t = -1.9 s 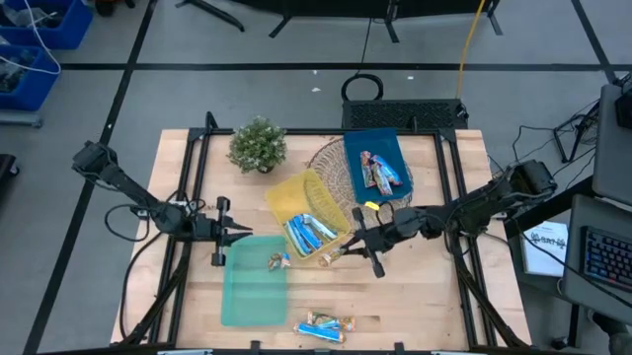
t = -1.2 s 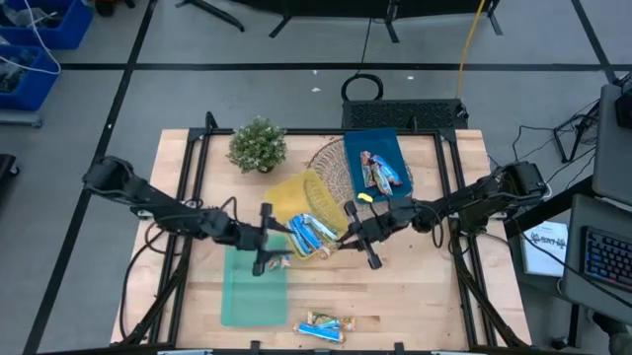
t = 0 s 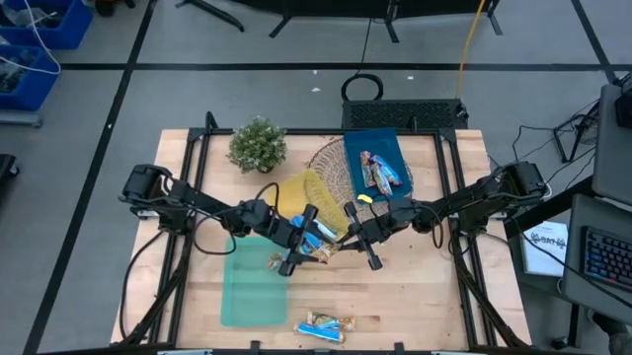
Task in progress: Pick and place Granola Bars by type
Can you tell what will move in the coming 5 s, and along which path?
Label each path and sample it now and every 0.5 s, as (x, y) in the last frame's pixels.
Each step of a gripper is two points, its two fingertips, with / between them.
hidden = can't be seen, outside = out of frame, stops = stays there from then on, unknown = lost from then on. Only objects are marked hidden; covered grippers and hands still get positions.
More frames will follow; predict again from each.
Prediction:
granola bar: (327, 251) (327, 251) (328, 250) (328, 251) (308, 263) (283, 260) (271, 266) (265, 270) (258, 269) (260, 272) (262, 274)
granola bar: (279, 261) (279, 261) (279, 261) (279, 261) hidden (280, 261) (281, 270) (276, 284) (266, 300) stops
robot's left gripper: (333, 245)/(327, 262) (334, 246)/(327, 262) (332, 249)/(331, 250) (330, 253)/(330, 253) (314, 261)/(314, 261) (283, 257)/(283, 257) (275, 265)/(275, 266) (268, 280)/(267, 280) (264, 269)/(264, 269) (264, 265)/(264, 269) (273, 266)/(270, 281)
robot's right gripper: (331, 249)/(331, 249) (331, 249)/(331, 249) (331, 249)/(331, 248) (334, 256)/(329, 244) (338, 247)/(332, 226) (349, 243)/(344, 222) (349, 242)/(344, 222) (349, 242)/(344, 221) (349, 242)/(344, 222) (349, 242)/(344, 222) (354, 251)/(346, 232)

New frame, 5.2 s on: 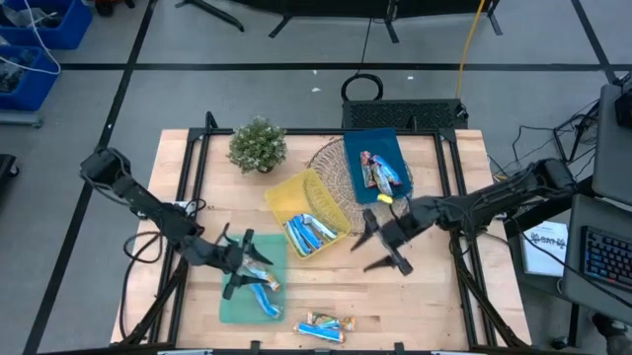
granola bar: (331, 321) (331, 321) (331, 321) (331, 321) (331, 321) (331, 320) (333, 314) (351, 288) (361, 274) stops
granola bar: (319, 332) (319, 332) (319, 332) (319, 332) (319, 332) (319, 331) (319, 324) (336, 296) (346, 280) stops
robot's left gripper: (273, 264)/(268, 281) (256, 229)/(255, 246) (247, 215)/(247, 231) (247, 210)/(248, 226) stops
robot's right gripper: (362, 268)/(351, 250) (371, 284)/(361, 272) (369, 283)/(360, 271) (346, 313)/(346, 312) (328, 338)/(328, 338) (325, 339)/(325, 339) (333, 319)/(333, 319) (350, 286)/(350, 286) (353, 286)/(353, 286) (362, 279)/(363, 265) (366, 275)/(367, 268)

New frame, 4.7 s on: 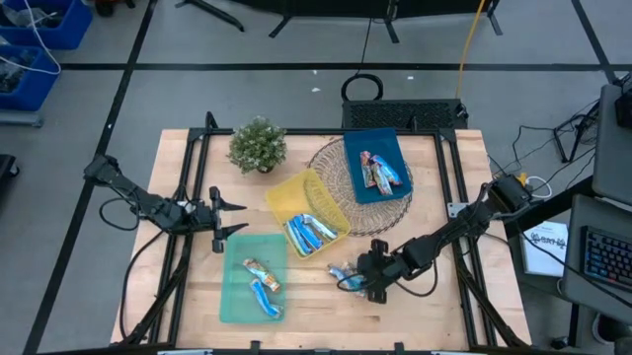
granola bar: (359, 277) (358, 268) (356, 259) (353, 252) (349, 249) (345, 245) stops
robot's left gripper: (247, 208)/(248, 224) (247, 208)/(248, 224) (247, 208)/(248, 223) (245, 205)/(246, 220) (243, 192)/(246, 206) (256, 205)/(255, 221) (309, 230)/(306, 248) (338, 245)/(334, 263) (344, 223)/(344, 241) (343, 223)/(343, 240) (343, 229)/(343, 241)
robot's right gripper: (362, 283)/(364, 268) (366, 270)/(366, 269) (362, 258)/(362, 258) (348, 249)/(348, 249) (345, 248)/(345, 248) (343, 246)/(343, 246) stops

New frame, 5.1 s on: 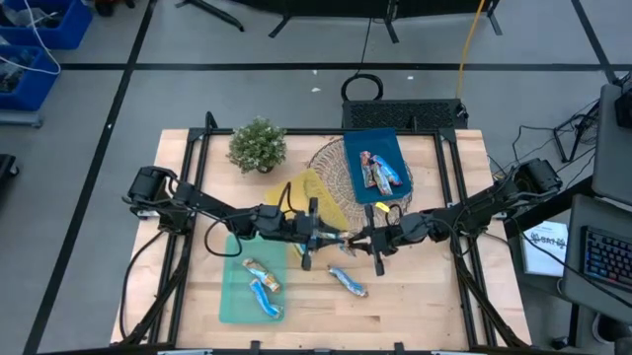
granola bar: (345, 243) (342, 248) (319, 241) (297, 234) (275, 233) (258, 243) (255, 264) (253, 275) (255, 273) (264, 264) (264, 263)
robot's left gripper: (343, 234)/(343, 240) (342, 243)/(342, 245) (327, 239)/(327, 240) (304, 231)/(304, 232) (273, 215)/(273, 216) (254, 235)/(255, 236) (256, 262)/(256, 263) (257, 261)/(256, 267) (258, 258)/(256, 273) (258, 265)/(254, 281) (260, 256)/(256, 273)
robot's right gripper: (341, 244)/(341, 244) (343, 252)/(341, 241) (350, 245)/(349, 224) (371, 235)/(370, 216) (387, 238)/(383, 219) (387, 238)/(383, 219) (387, 238)/(383, 219) (388, 238)/(383, 218) (387, 238)/(383, 218) (387, 238)/(383, 219) (385, 258)/(376, 240)

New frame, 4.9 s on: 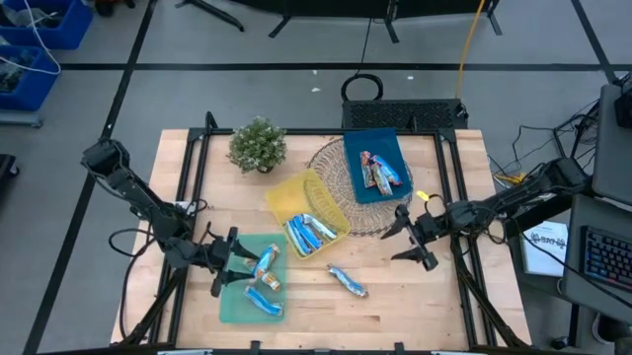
granola bar: (348, 280) (348, 280) (347, 280) (347, 281) (345, 280) (341, 279) (328, 281) (320, 265) (315, 255) stops
robot's left gripper: (259, 259)/(255, 276) (263, 247)/(261, 265) (263, 247)/(261, 264) (263, 247)/(261, 265) (263, 247)/(261, 265) (263, 247)/(261, 264) (265, 242)/(263, 259) (273, 227)/(272, 245) (288, 237)/(285, 254) (307, 233)/(306, 251) (305, 251)/(298, 269)
robot's right gripper: (391, 256)/(381, 238) (357, 276)/(354, 258) (359, 287)/(361, 272) (357, 301)/(360, 287) (359, 294)/(359, 288) (354, 289)/(353, 288) (339, 291)/(339, 290) (324, 278)/(324, 277) (318, 264)/(318, 263) stops

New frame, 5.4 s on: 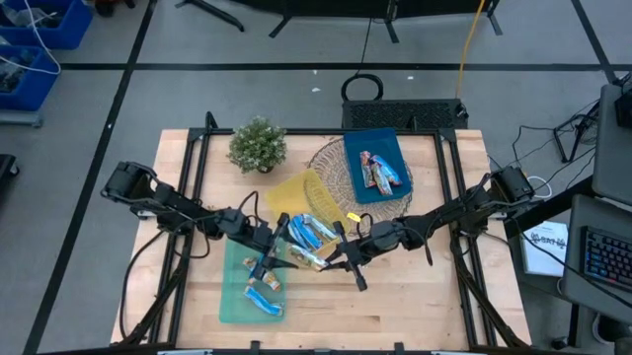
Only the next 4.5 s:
granola bar: (309, 258) (310, 261) (311, 264) (308, 266) (285, 266) (262, 265) (253, 267) stops
robot's left gripper: (306, 250)/(298, 267) (303, 256)/(299, 264) (300, 262)/(299, 265) (300, 262)/(299, 264) (278, 256)/(277, 258) (255, 262)/(254, 264) (247, 267)/(246, 269) (249, 262)/(246, 271) (246, 238)/(245, 248) (249, 228)/(248, 238)
robot's right gripper: (319, 268)/(319, 267) (319, 268)/(319, 267) (320, 270)/(318, 265) (323, 279)/(315, 257) (337, 273)/(328, 249) (348, 262)/(341, 239) (354, 263)/(347, 241) (357, 263)/(351, 241) (380, 233)/(377, 210) (395, 222)/(394, 200)

